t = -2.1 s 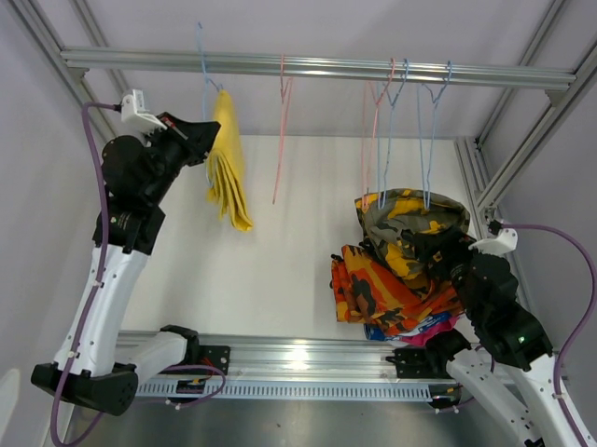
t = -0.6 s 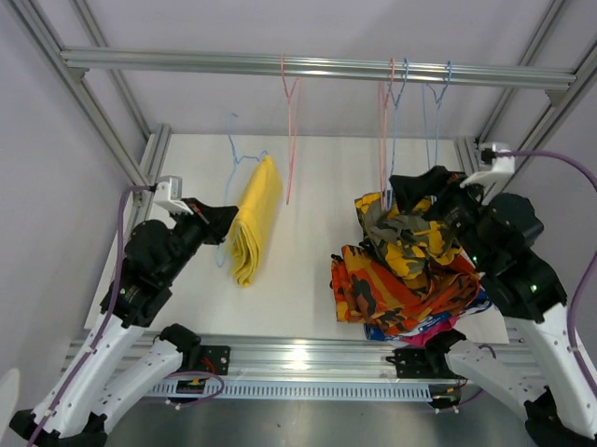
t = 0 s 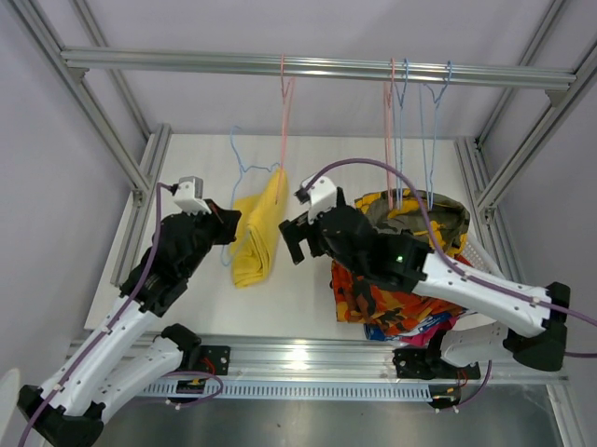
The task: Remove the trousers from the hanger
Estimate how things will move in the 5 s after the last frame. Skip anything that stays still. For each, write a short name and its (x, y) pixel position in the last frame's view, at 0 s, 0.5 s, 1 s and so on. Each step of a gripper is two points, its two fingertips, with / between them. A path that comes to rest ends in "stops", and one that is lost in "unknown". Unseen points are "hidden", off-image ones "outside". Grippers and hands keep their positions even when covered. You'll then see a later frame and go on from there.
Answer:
yellow trousers: (258, 229) (255, 230) (252, 230) (247, 229) (242, 225) (239, 223) (249, 224) (265, 226) (278, 232) (267, 235) (265, 236)
blue wire hanger: (246, 197) (246, 198) (245, 199) (241, 198) (238, 197) (236, 197) (240, 197) (248, 199) (257, 204) stops
pink wire hanger: (285, 126) (284, 126) (285, 122) (288, 119) (287, 119) (287, 118) (296, 114) (328, 117) (346, 126) stops
pink wire hanger: (389, 131) (374, 131) (389, 131) (377, 131) (388, 131) (388, 131) (383, 131) (381, 131) (375, 131) (386, 131) (384, 131)
right gripper: (297, 263)/(340, 193) (271, 281)/(296, 213) (257, 258)/(271, 207) (258, 245)/(265, 205) (256, 237)/(255, 205) (254, 232)/(251, 208) (265, 226)/(259, 203) (287, 230)/(281, 208) (307, 239)/(305, 219) (292, 255)/(294, 223) (275, 247)/(298, 218)

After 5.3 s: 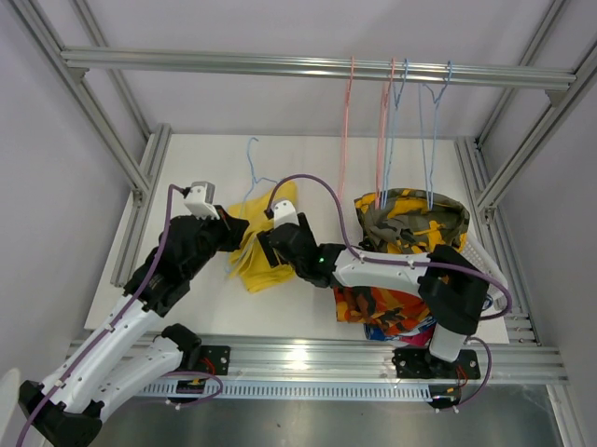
yellow trousers: (264, 237) (269, 235) (300, 226) (354, 222) (388, 235) (394, 245) (390, 249) stops
blue wire hanger: (255, 207) (259, 202) (262, 199) (265, 197) (267, 201) (268, 203) (268, 203) (266, 203) (264, 202) (232, 184) (203, 162)
pink wire hanger: (346, 129) (346, 129) (359, 128) (380, 124) (376, 120) (378, 124) (355, 130) (351, 130) (364, 130) (350, 130) (360, 130)
pink wire hanger: (383, 131) (385, 131) (389, 131) (396, 130) (396, 125) (397, 126) (386, 131) (384, 132) (389, 132) (381, 132) (387, 132)
blue wire hanger: (392, 132) (394, 132) (397, 132) (408, 131) (407, 127) (409, 128) (397, 132) stops
left gripper: (249, 222)/(245, 228) (249, 220)/(245, 226) (250, 217)/(246, 223) (252, 215)/(248, 222) (255, 219)/(251, 225) (256, 220)/(252, 227) (257, 221)/(252, 227) (255, 220)/(251, 226) (253, 220)/(250, 226) (222, 206)/(221, 213) (195, 186)/(196, 192)
right gripper: (263, 242)/(301, 215) (270, 237)/(285, 225) (306, 229)/(312, 220) (366, 224)/(372, 214) (427, 256)/(438, 237) (457, 265)/(462, 243) (471, 259)/(470, 233) (407, 257)/(408, 236) (392, 266)/(392, 247) (390, 261)/(386, 238) (376, 259)/(372, 234)

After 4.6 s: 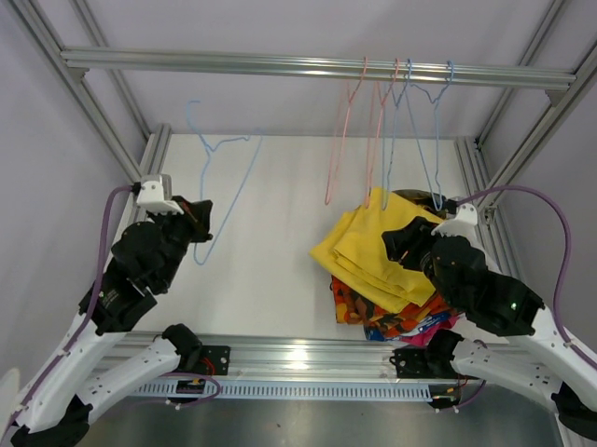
blue wire hanger: (220, 177) (196, 157) (235, 119) (272, 112) (295, 123) stops
pink wire hanger: (343, 129) (366, 130) (361, 130) (349, 130) (366, 130) (369, 130) (368, 130) (368, 130) (357, 130) (361, 130) (364, 130)
pink wire hanger: (378, 132) (391, 132) (385, 132) (380, 132) (389, 132) stops
left gripper: (211, 201)/(210, 208) (189, 181)/(190, 186) (226, 133)/(229, 139) (268, 124)/(272, 128) (289, 136)/(295, 138) (266, 142)/(287, 149) (236, 146)/(273, 158) (205, 149)/(258, 168) (191, 151)/(251, 172) (184, 154)/(247, 173) (178, 156)/(244, 174)
right gripper: (389, 258)/(384, 234) (371, 260)/(368, 235) (366, 259)/(362, 233) (371, 260)/(367, 235) (375, 263)/(369, 238) (384, 238)/(393, 220) (394, 208)/(422, 198) (404, 177)/(450, 176) (416, 163)/(469, 166) (419, 173)/(464, 175) (421, 185)/(449, 186)

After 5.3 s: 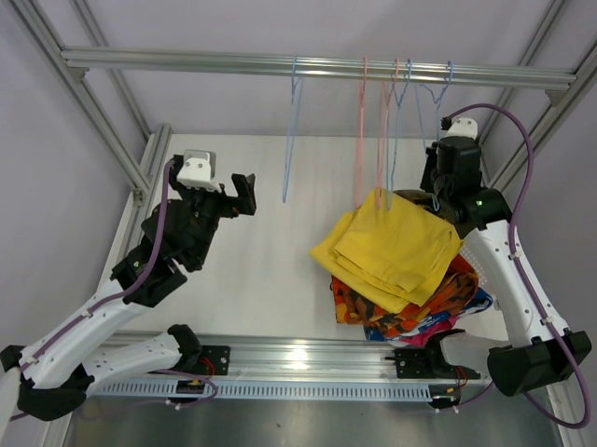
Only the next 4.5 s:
pink wire hanger: (360, 130) (364, 130) (369, 130) (337, 129) (307, 128) (299, 127) (292, 126) (292, 126) (296, 127) (297, 127)
pink wire hanger: (384, 132) (385, 132) (384, 131) (346, 130) (311, 128) (306, 127) (301, 127) (297, 127) (301, 127) (302, 127)
blue wire hanger: (395, 133) (396, 133) (392, 131) (351, 130) (314, 128) (308, 127) (303, 127) (299, 127) (305, 127) (305, 127)
blue wire hanger: (435, 132) (417, 132) (397, 131) (355, 130) (317, 128) (314, 128) (313, 128) (304, 127) (309, 127) (311, 127)
left gripper: (176, 156)/(243, 174) (167, 160)/(241, 173) (157, 163)/(239, 171) (155, 165)/(236, 171) (153, 168)/(233, 171) (153, 168)/(233, 171) (153, 168)/(233, 171) (155, 169)/(236, 173) (150, 183)/(207, 183) (140, 192)/(184, 188)
right gripper: (424, 189)/(442, 189) (406, 188)/(421, 190) (384, 187)/(397, 190) (346, 184)/(357, 187) (311, 181)/(322, 185) (301, 168)/(333, 164) (292, 153)/(348, 141) (304, 186)/(368, 169) (361, 223)/(423, 204) (388, 241)/(445, 223)

